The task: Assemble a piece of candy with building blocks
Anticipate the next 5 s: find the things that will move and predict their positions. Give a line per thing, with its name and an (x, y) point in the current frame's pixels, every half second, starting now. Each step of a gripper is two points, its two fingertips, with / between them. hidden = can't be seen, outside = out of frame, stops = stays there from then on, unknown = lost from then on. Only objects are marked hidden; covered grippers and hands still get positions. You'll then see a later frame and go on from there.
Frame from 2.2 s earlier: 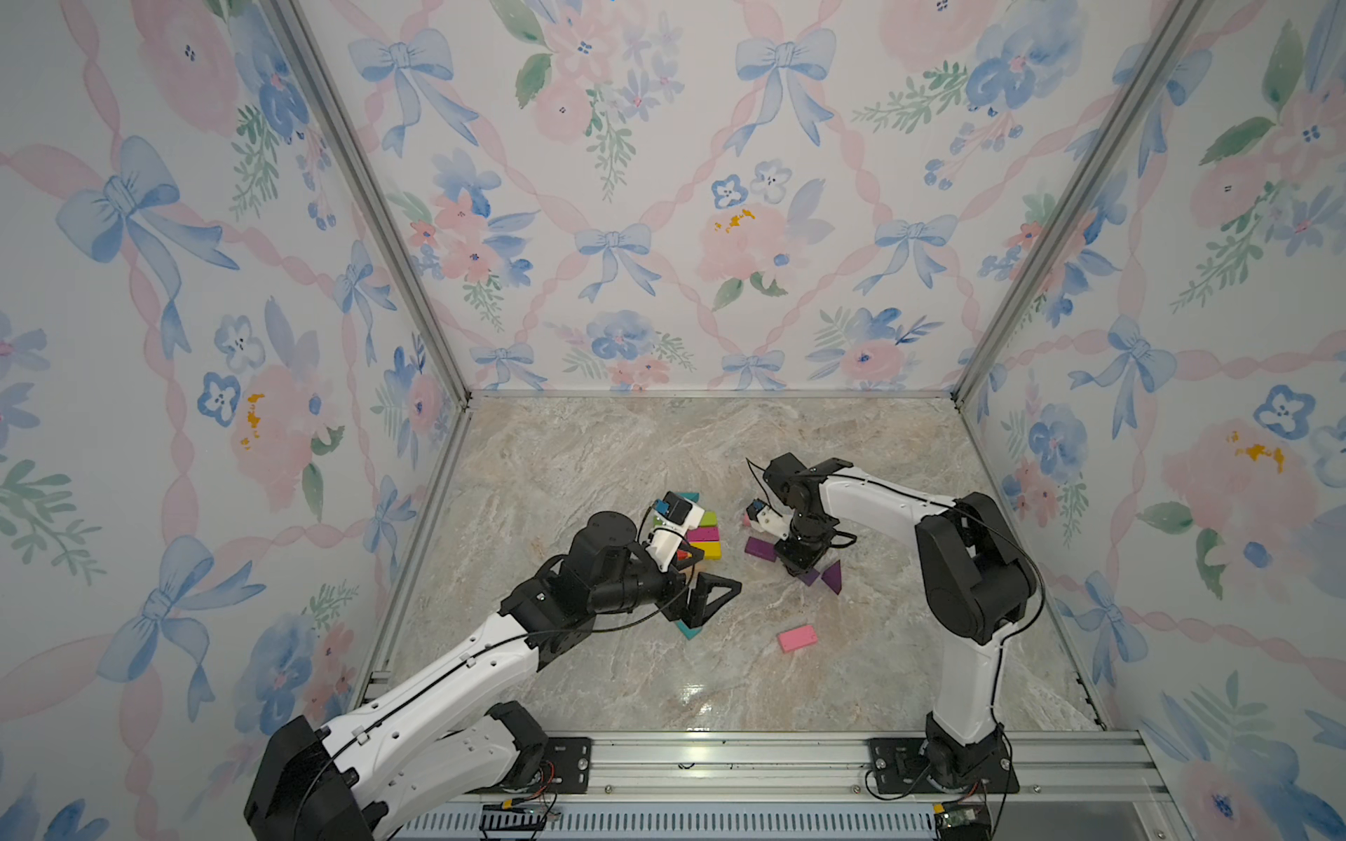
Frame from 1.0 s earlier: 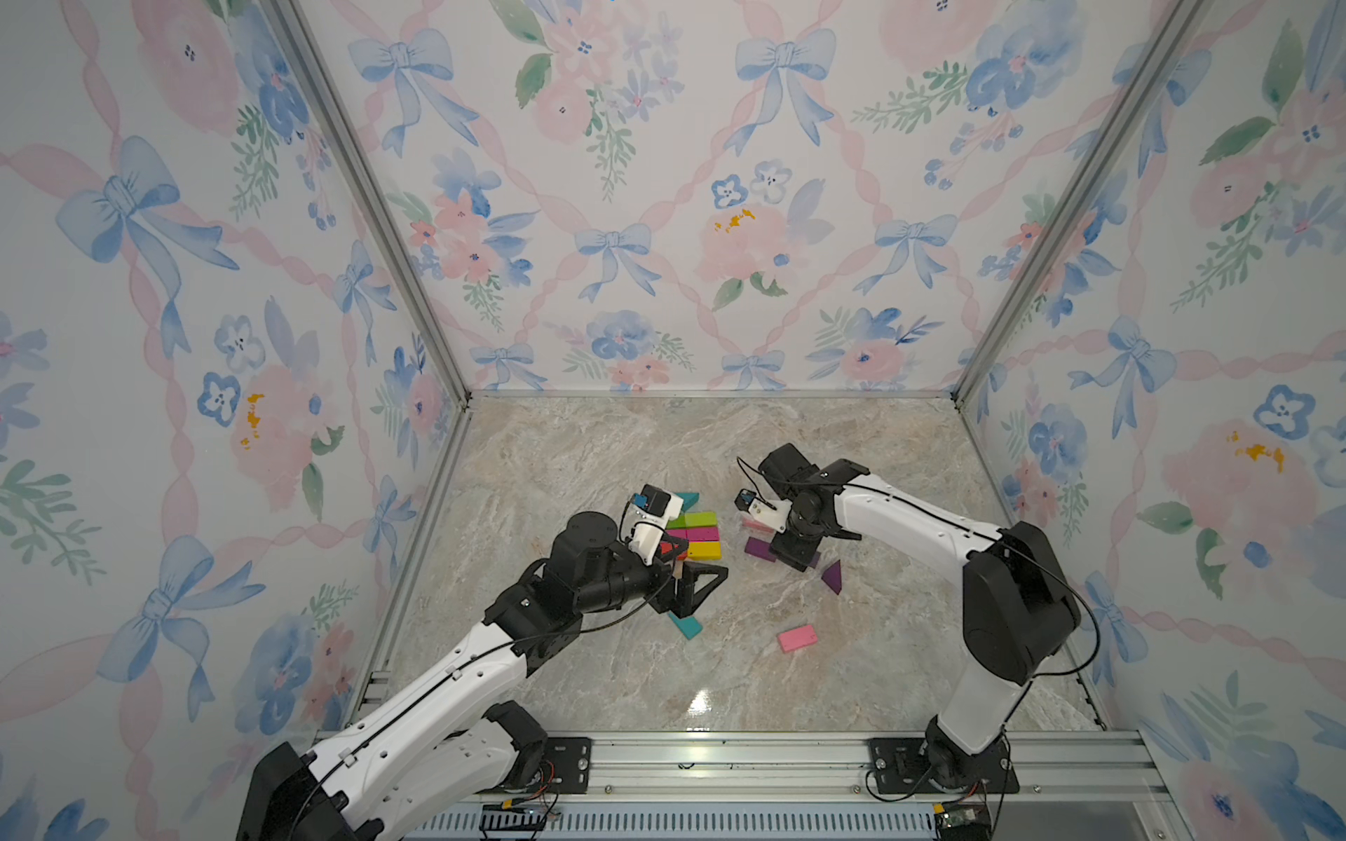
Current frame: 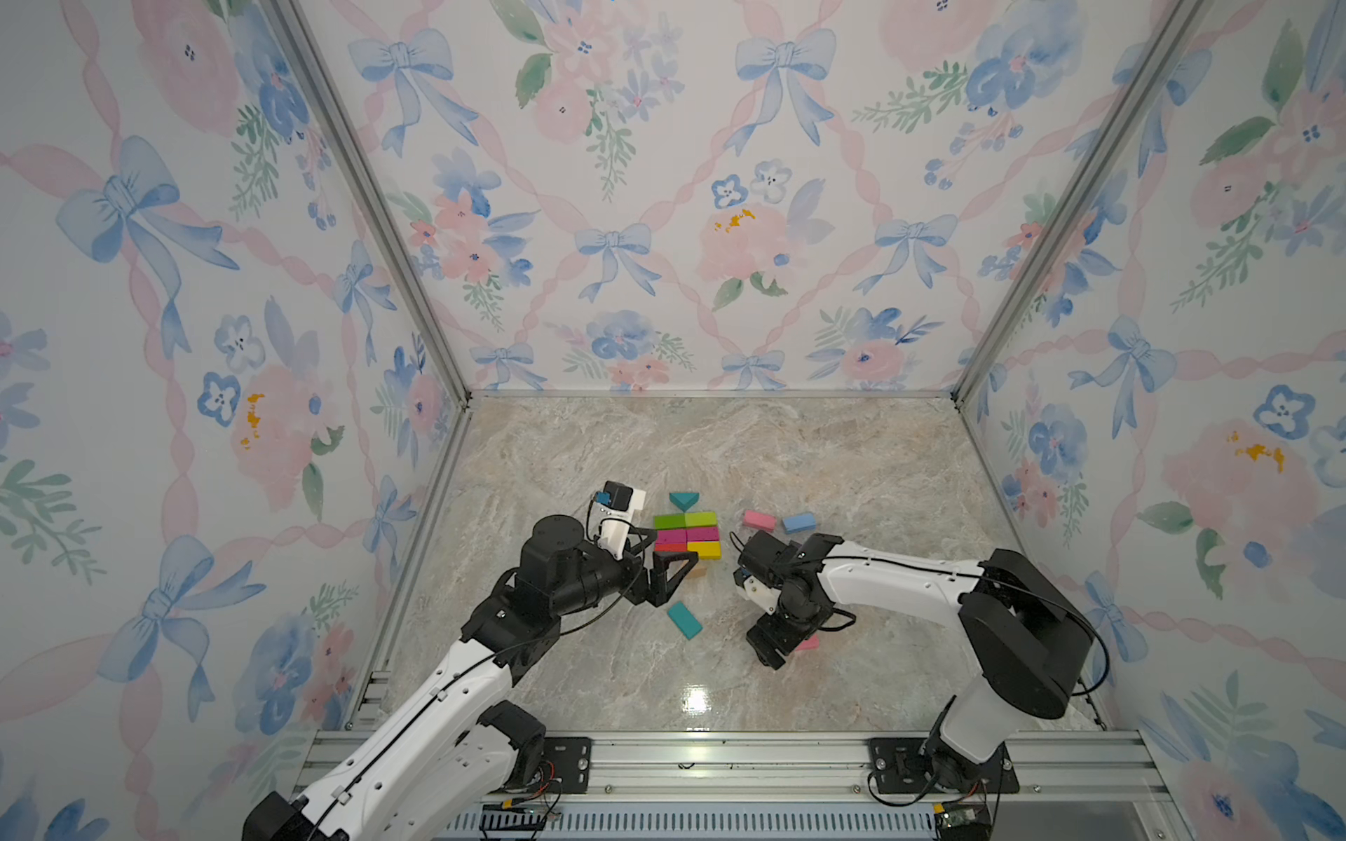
pink rectangular block: (797, 639) hidden hidden hidden hidden hidden (803, 587) hidden hidden hidden hidden
robot's left gripper: (657, 535)/(696, 557) (658, 536)/(696, 557) (658, 536)/(697, 557) (658, 533)/(697, 555) (660, 528)/(698, 549) (660, 527)/(698, 549) (651, 511)/(692, 528) (604, 538)/(657, 547) (576, 564)/(626, 554) (571, 556)/(617, 541) (577, 553)/(622, 540)
robot's right gripper: (763, 662)/(799, 628) (778, 670)/(808, 647) (775, 647)/(786, 637) (786, 595)/(792, 583) (799, 592)/(805, 580) (797, 601)/(810, 573) (742, 593)/(770, 552) (710, 624)/(748, 588) (675, 635)/(710, 601) (679, 627)/(692, 614) (722, 613)/(731, 602)

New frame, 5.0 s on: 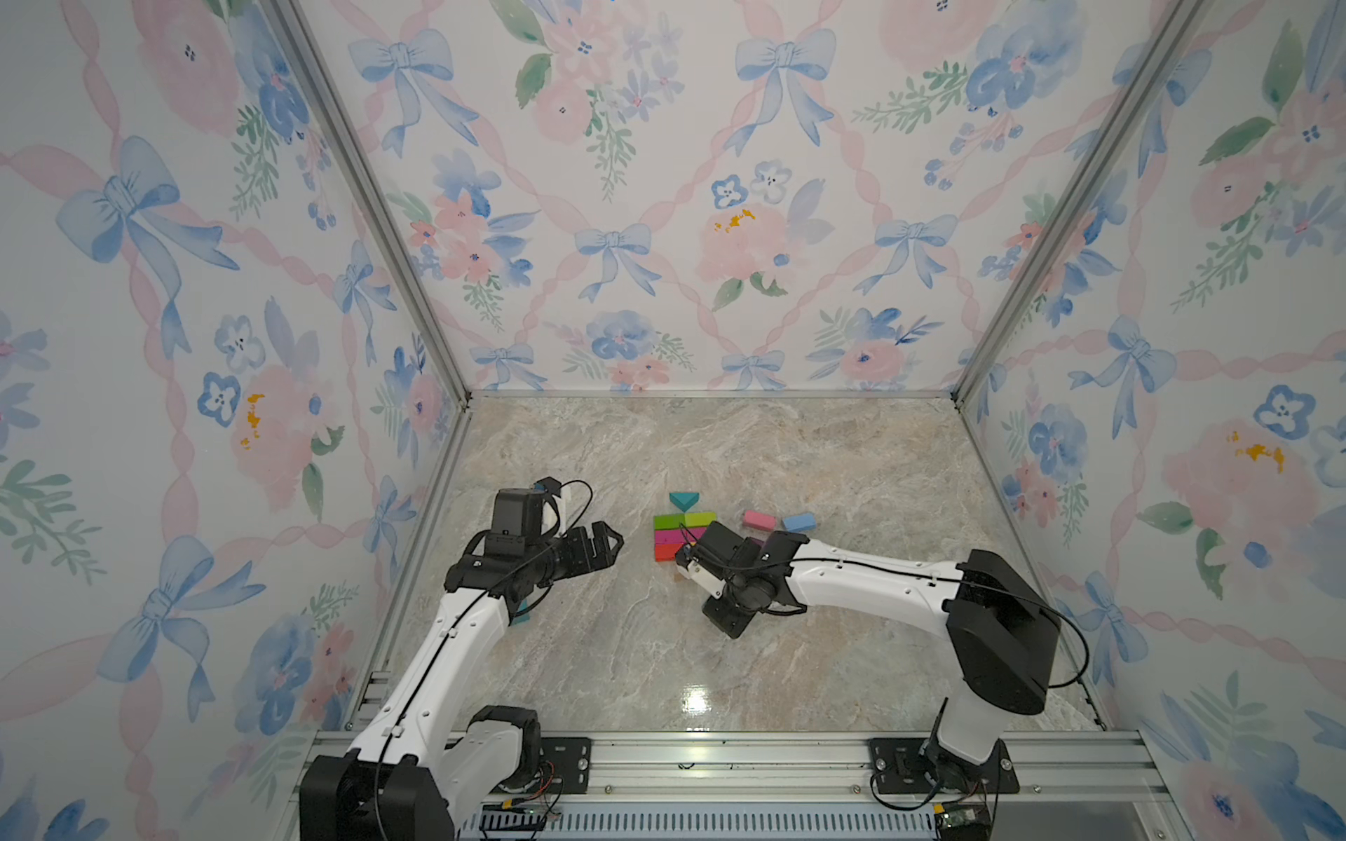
teal rectangular block: hidden (782, 574) (784, 576) (782, 578) (773, 580) (762, 573) (757, 569) (756, 569) (755, 568) (755, 566) hidden
robot's left gripper: (576, 554)/(622, 540) (607, 550)/(652, 545) (631, 548)/(676, 550) (651, 546)/(695, 553) (651, 551)/(694, 559) stops
robot's right gripper: (717, 618)/(727, 606) (783, 585)/(793, 575) (785, 593)/(794, 582) (781, 593)/(789, 582) (770, 595)/(777, 583) (757, 582)/(762, 570) (753, 573)/(758, 560) (758, 575)/(765, 557) (760, 572)/(774, 549) (739, 602)/(765, 584) (729, 592)/(756, 577)

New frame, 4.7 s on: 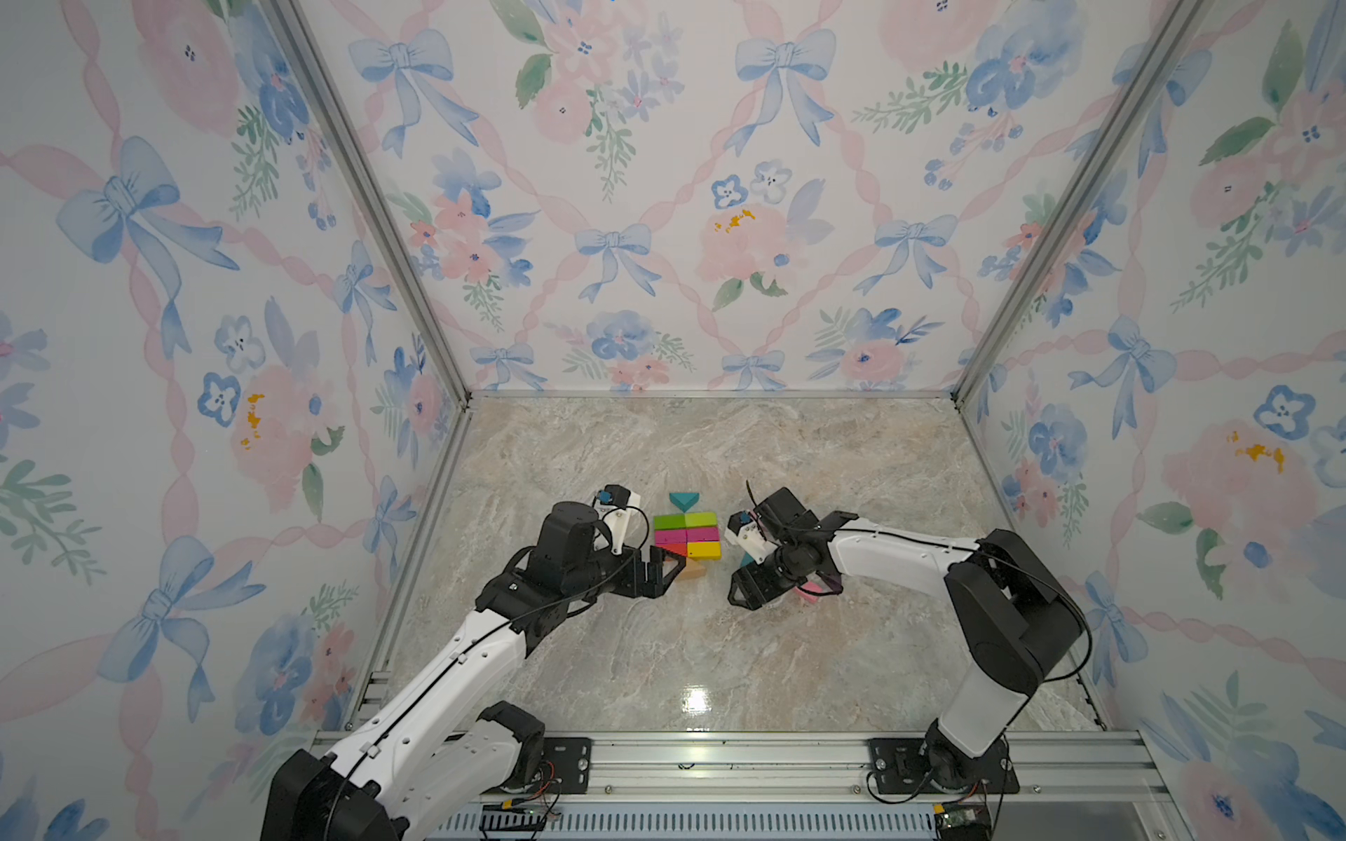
robot's right gripper: (730, 601)/(756, 586) (739, 585)/(766, 570) (745, 577)/(771, 560) (750, 580)/(779, 561) (775, 583)/(809, 567) (776, 592)/(810, 580) (777, 572)/(809, 562) (776, 582)/(809, 567) (776, 631)/(811, 619) (775, 614)/(810, 605) (769, 596)/(803, 589)

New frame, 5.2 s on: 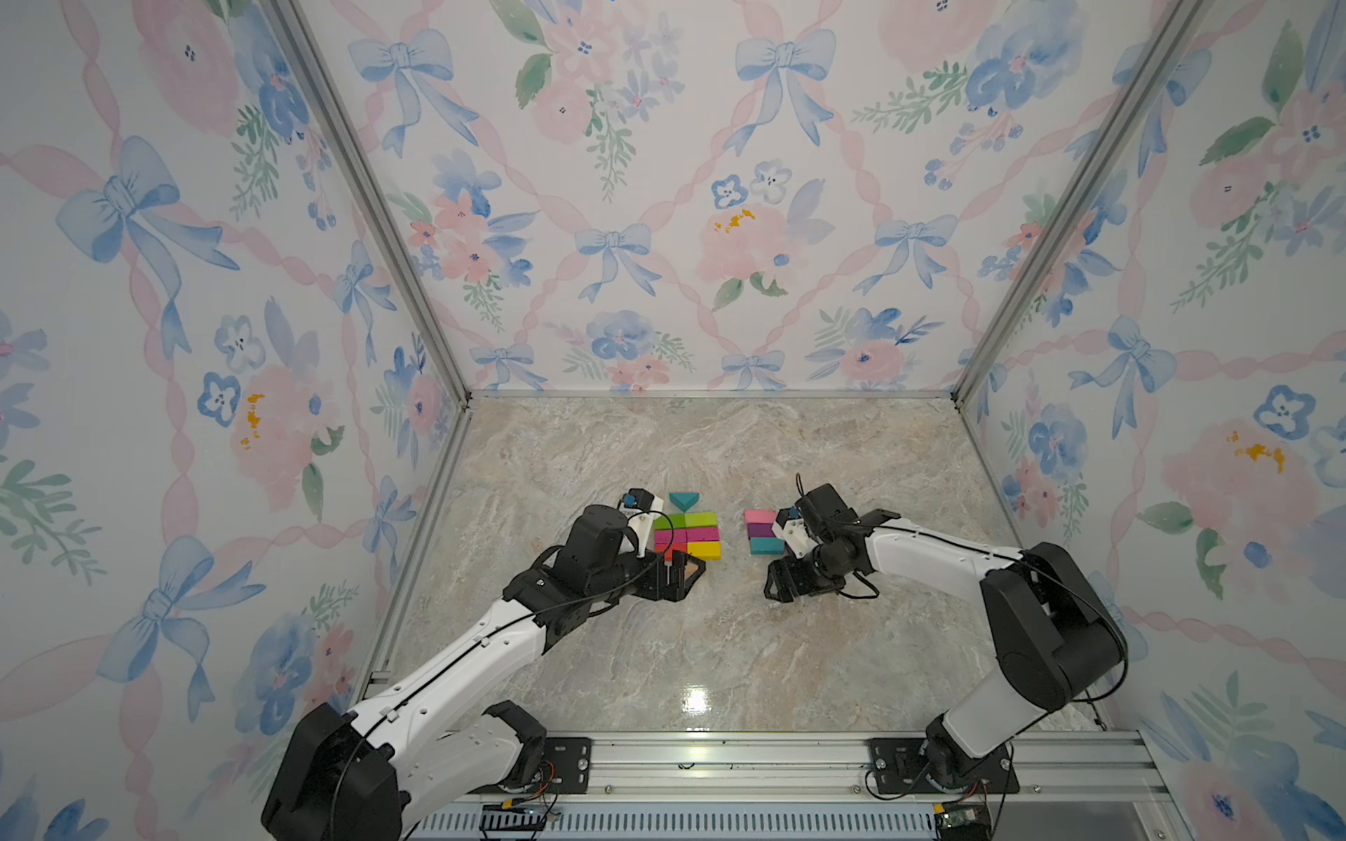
robot's left gripper: (660, 558)/(704, 566) (660, 558)/(704, 566) (660, 558)/(704, 566) (660, 559)/(704, 567) (660, 560)/(704, 567) (660, 559)/(704, 567) (662, 555)/(706, 562) (663, 551)/(707, 559) (663, 552)/(707, 559) (697, 547)/(746, 551) (743, 534)/(792, 525)
robot's right gripper: (766, 595)/(799, 588) (759, 589)/(792, 583) (728, 595)/(760, 588) (742, 579)/(774, 574) (755, 578)/(787, 573) (778, 598)/(812, 593) (768, 573)/(801, 569) (768, 566)/(800, 563) (774, 567)/(807, 563) (823, 511)/(867, 511) (832, 527)/(876, 531)

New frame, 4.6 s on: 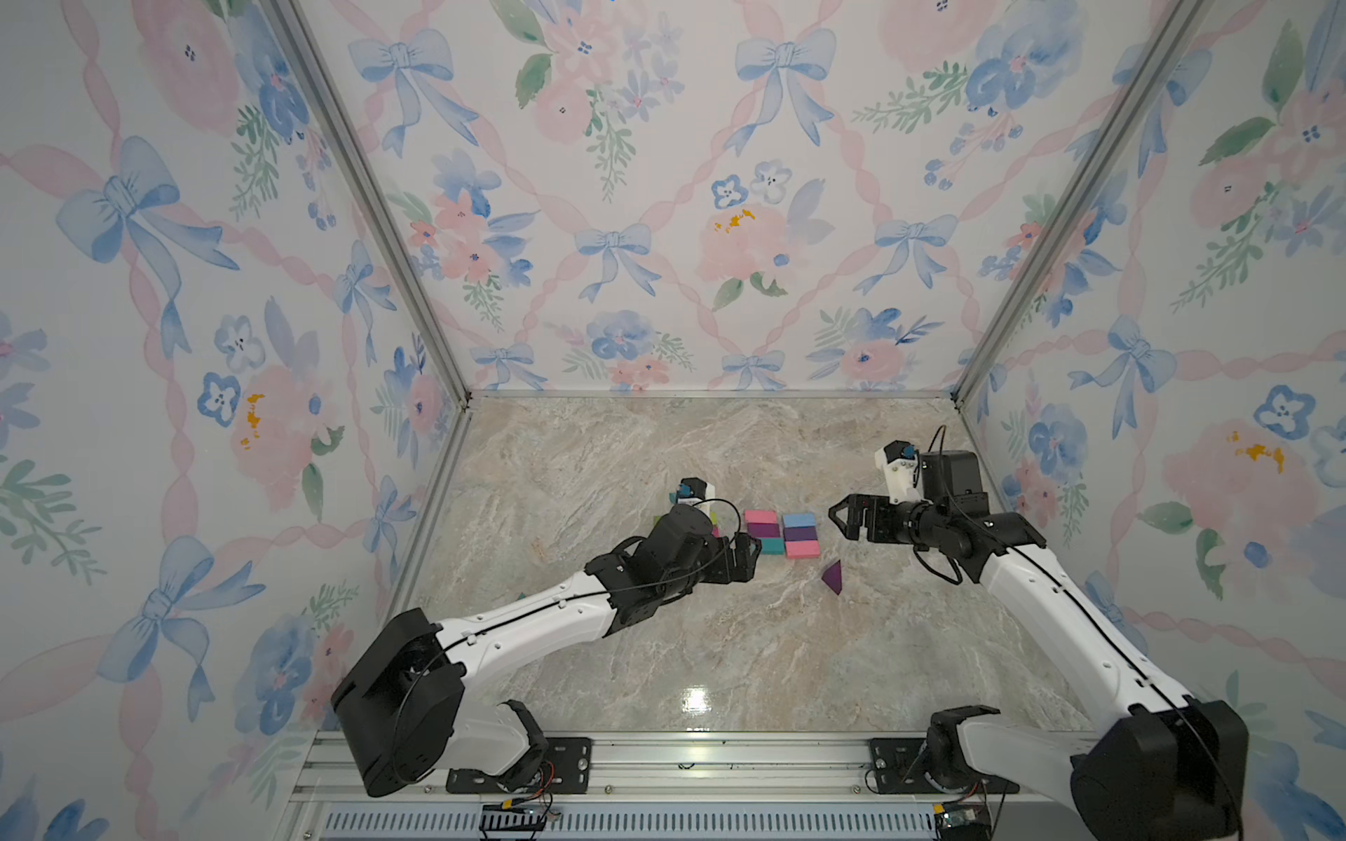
robot's left gripper: (710, 544)/(760, 545) (747, 530)/(795, 519) (753, 520)/(797, 501) (744, 518)/(786, 497) (747, 507)/(789, 488) (749, 511)/(791, 494) (751, 514)/(793, 496) (751, 516)/(793, 497) (751, 513)/(795, 498) (763, 467)/(811, 459) (681, 501)/(730, 500)
robot's right gripper: (830, 513)/(875, 515) (834, 528)/(877, 532) (846, 540)/(889, 546) (844, 542)/(886, 548) (843, 542)/(885, 548) (843, 543)/(884, 548) (845, 542)/(886, 549) (846, 542)/(887, 548) (846, 542)/(887, 548) (815, 562)/(856, 564) (776, 574)/(819, 569)

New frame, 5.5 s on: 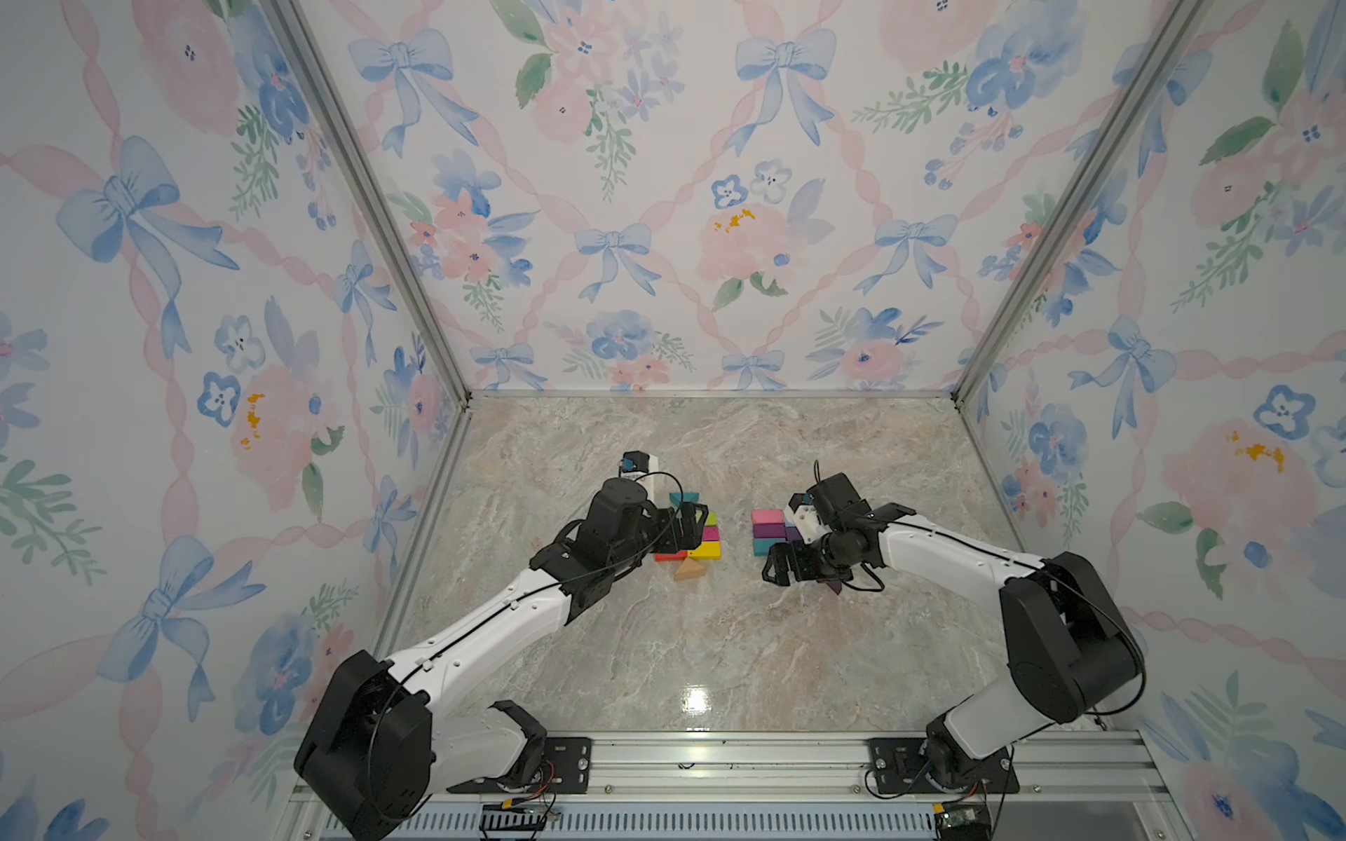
robot's left gripper: (658, 512)/(706, 510) (654, 513)/(702, 511) (650, 515)/(698, 512) (648, 514)/(696, 510) (648, 522)/(695, 521) (646, 538)/(692, 540) (641, 537)/(685, 538) (635, 536)/(679, 537) (626, 533)/(669, 530) (673, 554)/(715, 562) (681, 549)/(724, 559)
robot's right gripper: (764, 577)/(808, 574) (763, 569)/(806, 568) (761, 563)/(804, 562) (760, 560)/(802, 559) (784, 551)/(831, 547) (813, 554)/(862, 555) (792, 571)/(838, 566) (786, 602)/(831, 595) (772, 603)/(818, 592) (797, 588)/(848, 581) (793, 591)/(838, 581)

